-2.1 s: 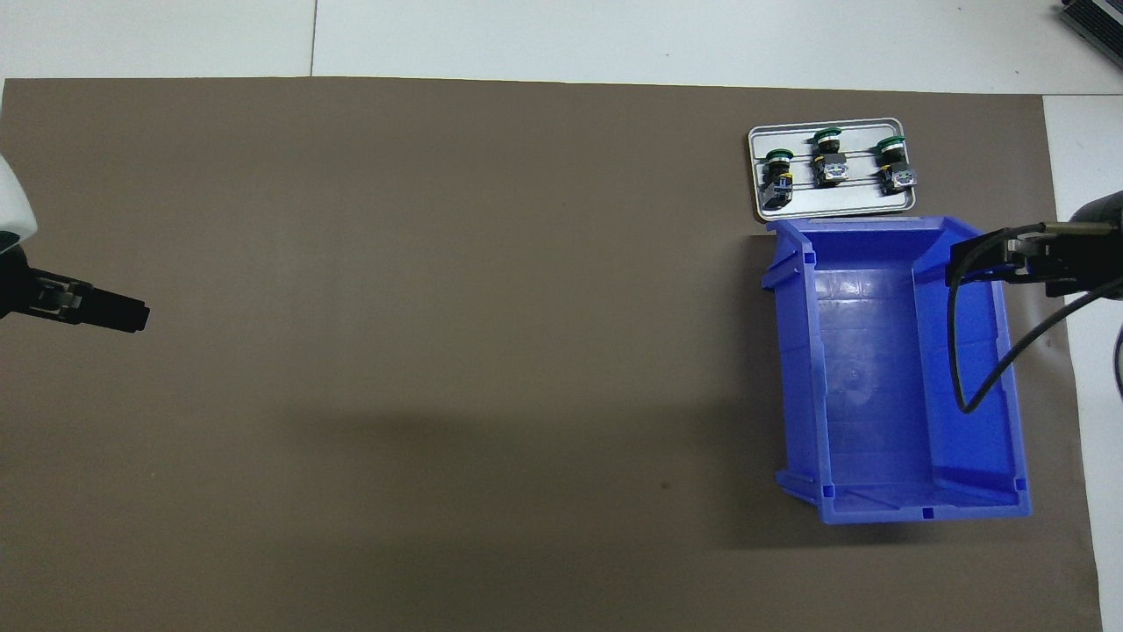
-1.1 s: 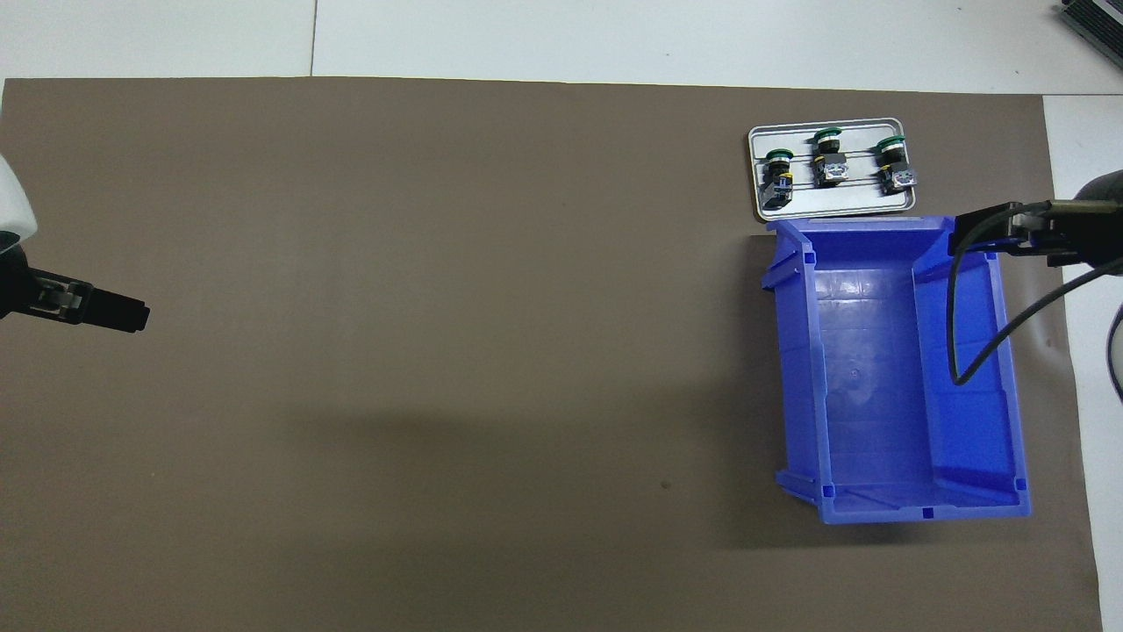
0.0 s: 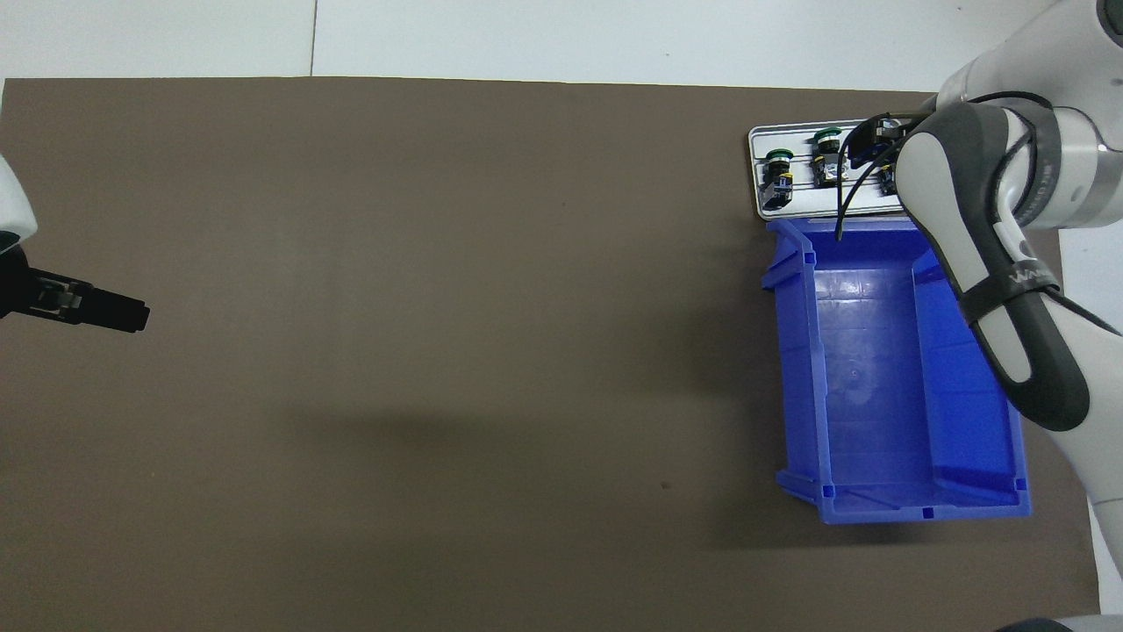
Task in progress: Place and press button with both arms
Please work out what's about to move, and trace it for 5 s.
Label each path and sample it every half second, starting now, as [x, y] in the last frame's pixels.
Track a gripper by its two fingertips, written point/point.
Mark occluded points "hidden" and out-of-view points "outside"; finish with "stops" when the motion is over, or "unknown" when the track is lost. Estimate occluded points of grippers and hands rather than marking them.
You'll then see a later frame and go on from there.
robot's right gripper: [920, 163]/[857, 161] [880, 151]/[825, 155] [866, 155]/[816, 163] [858, 156]/[814, 163] [845, 148]/[822, 151] [846, 143]/[818, 139] [764, 171]/[736, 159] [613, 233]/[596, 208] [494, 325]/[486, 297] [458, 358]/[451, 331] [480, 385]/[473, 360]

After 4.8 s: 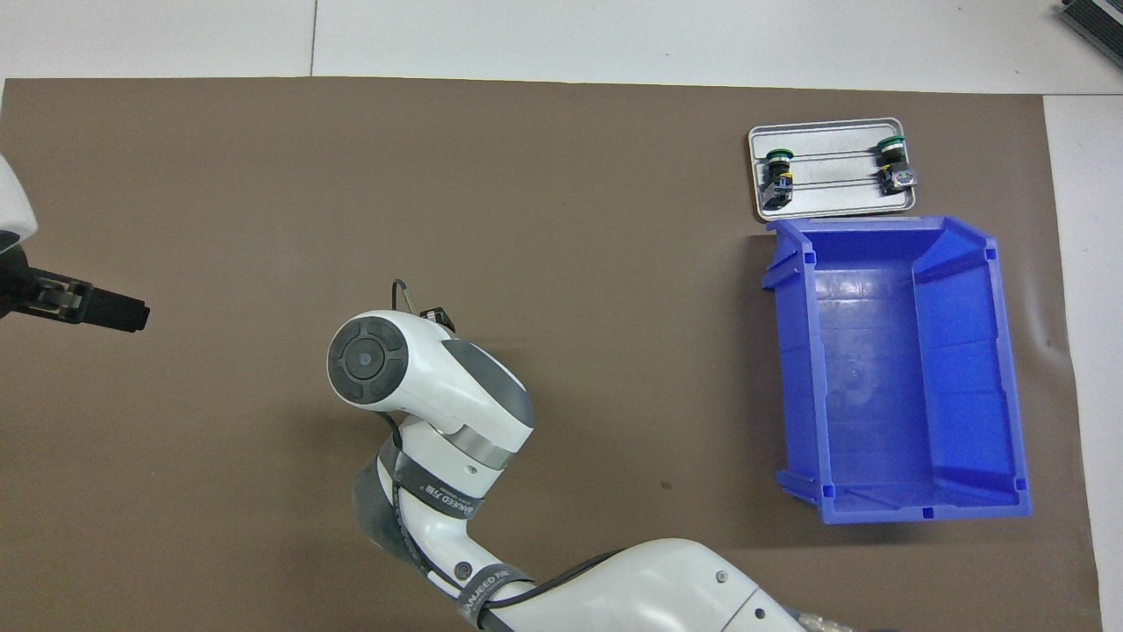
robot's left gripper: [135, 315]/[41, 294] [135, 315]/[41, 294] [134, 315]/[41, 294] [136, 315]/[42, 294] [194, 276]/[98, 261] [392, 331]/[322, 286] [475, 368]/[440, 301] [469, 399]/[461, 326] [481, 412]/[477, 342] [510, 414]/[505, 352] [507, 413]/[502, 352]
robot's right gripper: [468, 372]/[462, 347] [488, 395]/[482, 371] [496, 394]/[481, 340] [615, 347]/[583, 284] [775, 324]/[715, 271] [948, 286]/[868, 251] [1022, 288]/[928, 274] [1018, 292]/[923, 285] stops

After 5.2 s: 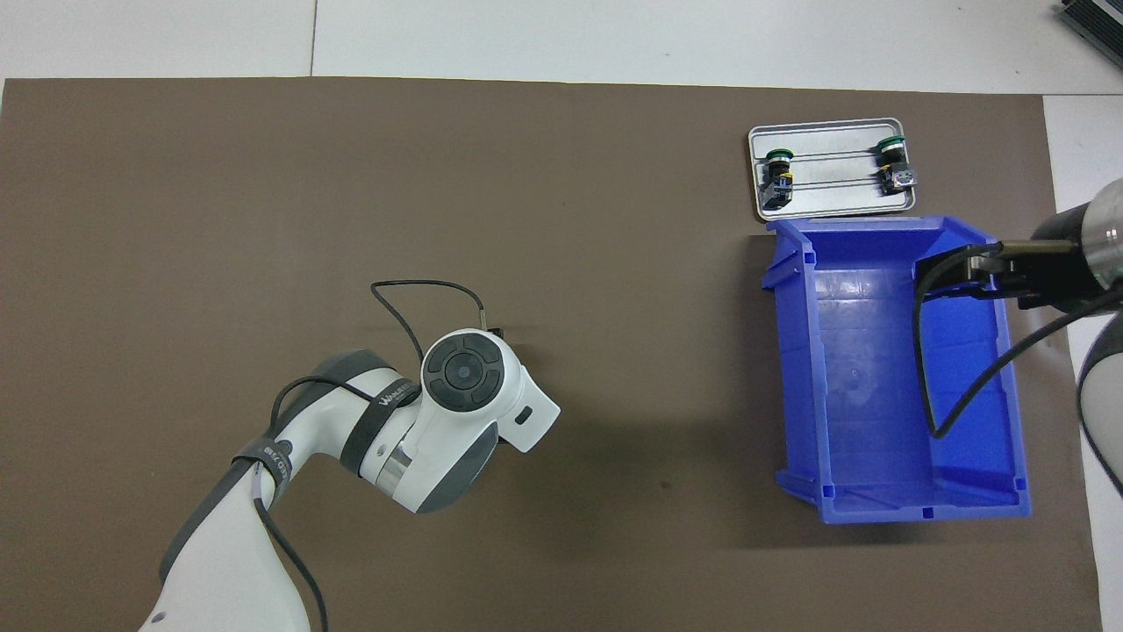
green push button: hidden hidden hidden hidden hidden hidden [451, 314] [419, 298] [365, 269] [311, 241] [357, 251]
robot's left gripper: [503, 415]/[499, 355] [501, 410]/[496, 349] [502, 408]/[497, 349] [502, 391]/[499, 364] [501, 388]/[499, 366] [492, 351]/[485, 329] [491, 316]/[480, 295] [436, 282]/[422, 262] [366, 239]/[352, 224] [325, 244]/[316, 225] [371, 256]/[359, 238]

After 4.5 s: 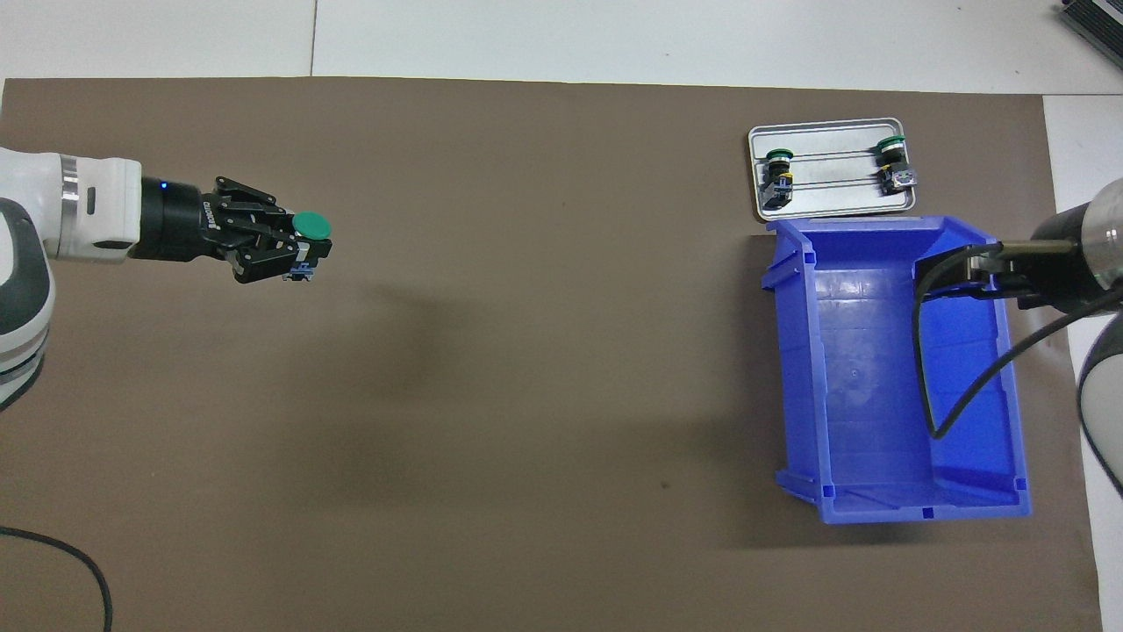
green push button: [309, 241] [359, 251] [409, 262] [457, 273] [467, 282] [476, 300] [475, 323] [472, 341] [473, 350] [475, 361] [474, 365]
robot's left gripper: [325, 244]/[316, 226] [374, 256]/[362, 238] [444, 256]/[428, 240] [472, 269]/[456, 254] [482, 278]/[466, 264] [490, 301]/[477, 284] [487, 321]/[476, 302] [487, 343]/[477, 324] [486, 351]/[476, 331] [488, 364]/[479, 343] [487, 367]/[477, 346]

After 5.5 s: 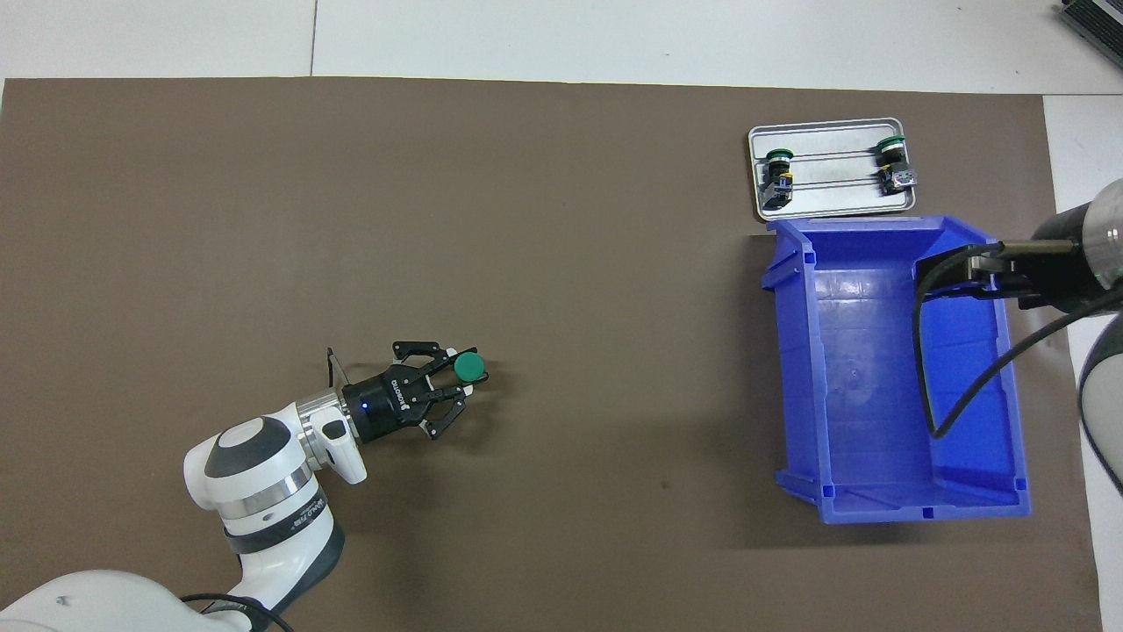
robot's left gripper: [484, 370]/[474, 348] [485, 381]/[470, 348] [488, 393]/[468, 348] [487, 401]/[463, 346] [488, 404]/[463, 346] [499, 408]/[476, 349] [500, 403]/[476, 344] [501, 399]/[477, 340] [494, 397]/[470, 340] stops

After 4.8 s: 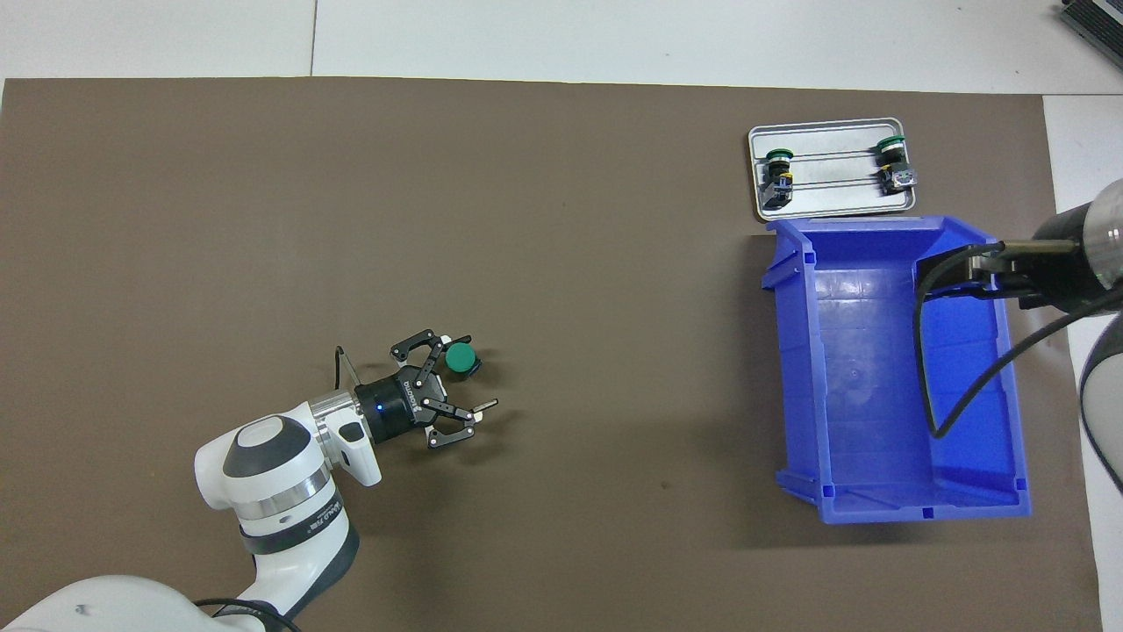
robot's left gripper: [493, 395]/[468, 337] [494, 389]/[469, 332] [492, 388]/[465, 332] [486, 388]/[459, 333] [477, 390]/[450, 338] [467, 380]/[436, 328] [437, 360]/[402, 311] [404, 342]/[373, 290] [344, 311]/[311, 256] [251, 294]/[231, 234] [133, 277]/[131, 214]

